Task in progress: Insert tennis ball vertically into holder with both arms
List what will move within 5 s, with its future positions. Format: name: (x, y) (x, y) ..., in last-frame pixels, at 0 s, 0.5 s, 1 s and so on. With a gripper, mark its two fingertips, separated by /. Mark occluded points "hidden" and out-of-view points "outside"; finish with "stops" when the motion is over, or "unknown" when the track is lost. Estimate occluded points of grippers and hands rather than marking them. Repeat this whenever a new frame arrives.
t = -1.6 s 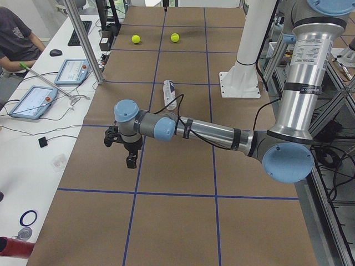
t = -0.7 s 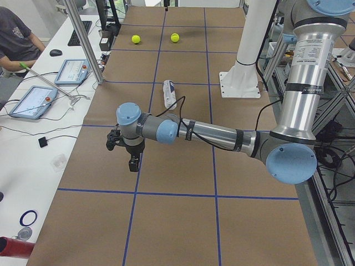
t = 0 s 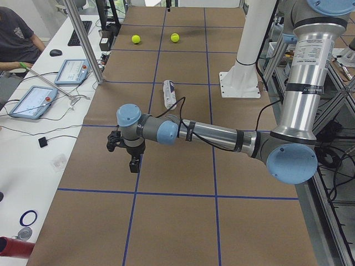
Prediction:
robot's left gripper: (137, 171)/(142, 154) (137, 171)/(142, 154) (138, 167)/(142, 150) (147, 139)/(150, 124) (161, 100)/(166, 88) (163, 79)/(173, 73) (160, 72)/(171, 68) (160, 76)/(172, 75) (161, 81)/(174, 80) stops

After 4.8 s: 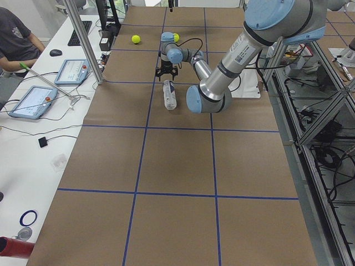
clear tennis ball can: (170, 95) (170, 95) (170, 95) (170, 95) (170, 95) (169, 94) (169, 92) (168, 89) (164, 79) (160, 70) (158, 61)
robot's left gripper: (161, 82)/(173, 81) (161, 83)/(173, 82) (162, 85)/(174, 84) (162, 86)/(174, 85) (163, 86)/(175, 86) (163, 87)/(174, 87) (164, 87)/(174, 87) (161, 80)/(171, 80) (150, 59)/(161, 59) (150, 49)/(160, 47) (152, 49)/(162, 46)

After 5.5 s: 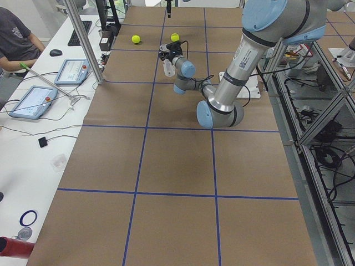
clear tennis ball can: (167, 61) (168, 61) (168, 61) (169, 62) (169, 64) (169, 66) (169, 68) (170, 68) stops
yellow tennis ball: (175, 38) (175, 38) (175, 38) (174, 37) (172, 37) (171, 37) (167, 38) (165, 39) (164, 40) (164, 41) (168, 46)
robot's left gripper: (161, 51)/(170, 47) (162, 51)/(172, 48) (162, 51)/(172, 48) (162, 51)/(172, 48) (162, 54)/(172, 50) (162, 57)/(172, 53) (162, 59)/(172, 55) (163, 59)/(172, 55) (164, 60)/(174, 56) stops
robot's right gripper: (170, 19)/(170, 15) (172, 32)/(172, 27) (174, 39)/(174, 34) (175, 42)/(175, 36) (175, 42)/(175, 38) (170, 41)/(171, 37) (164, 41)/(166, 38) (163, 43)/(166, 41) (161, 43)/(165, 40) (163, 47)/(167, 45) (165, 50)/(169, 47)

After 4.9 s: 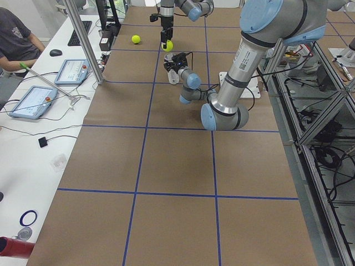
yellow tennis ball: (168, 46) (169, 48) (170, 50) (170, 54) (171, 62) (173, 74) (174, 79) stops
robot's right gripper: (165, 50)/(169, 47) (166, 52)/(170, 49) (168, 54)/(171, 51) (168, 55)/(171, 52) (167, 55)/(172, 51) (163, 51)/(168, 47) (149, 41)/(154, 36) (138, 37)/(144, 33) (134, 35)/(139, 30) (132, 38)/(137, 32) (133, 41)/(138, 35)

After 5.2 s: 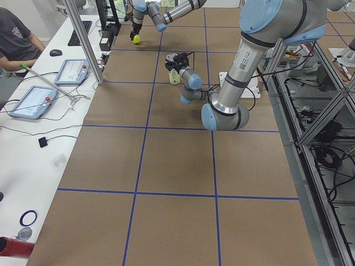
yellow tennis ball: (136, 39) (136, 38) (136, 36) (135, 34) (145, 33) (157, 31) (166, 40) (174, 47) (174, 50) (173, 54) (173, 57)
robot's right gripper: (133, 42)/(138, 36) (134, 42)/(139, 36) (134, 43)/(138, 38) (132, 40)/(136, 36) (142, 34)/(147, 31) (157, 37)/(163, 35) (166, 46)/(172, 43) (170, 51)/(175, 48) (168, 55)/(174, 52) (168, 55)/(174, 51) (167, 52)/(174, 48)

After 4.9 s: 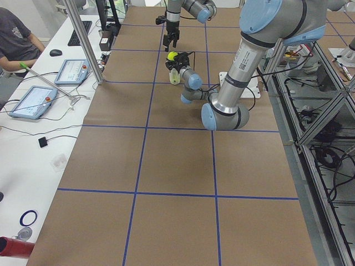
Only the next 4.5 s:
yellow tennis ball: (172, 57) (173, 57) (173, 57) (173, 57) (174, 57) (174, 64) (175, 70) stops
robot's left gripper: (167, 59)/(178, 54) (167, 58)/(179, 53) (167, 57)/(179, 52) (168, 55)/(179, 50) (168, 59)/(180, 53) (169, 60)/(181, 55) (169, 59)/(181, 54) (169, 61)/(182, 55) (151, 76)/(163, 69) (127, 95)/(137, 87)
robot's right gripper: (167, 53)/(174, 49) (165, 50)/(172, 46) (164, 49)/(171, 45) (164, 50)/(171, 46) (165, 52)/(172, 48) (166, 57)/(173, 54) (166, 57)/(173, 53) (162, 48)/(169, 46) (161, 38)/(166, 34) (157, 29)/(161, 25)

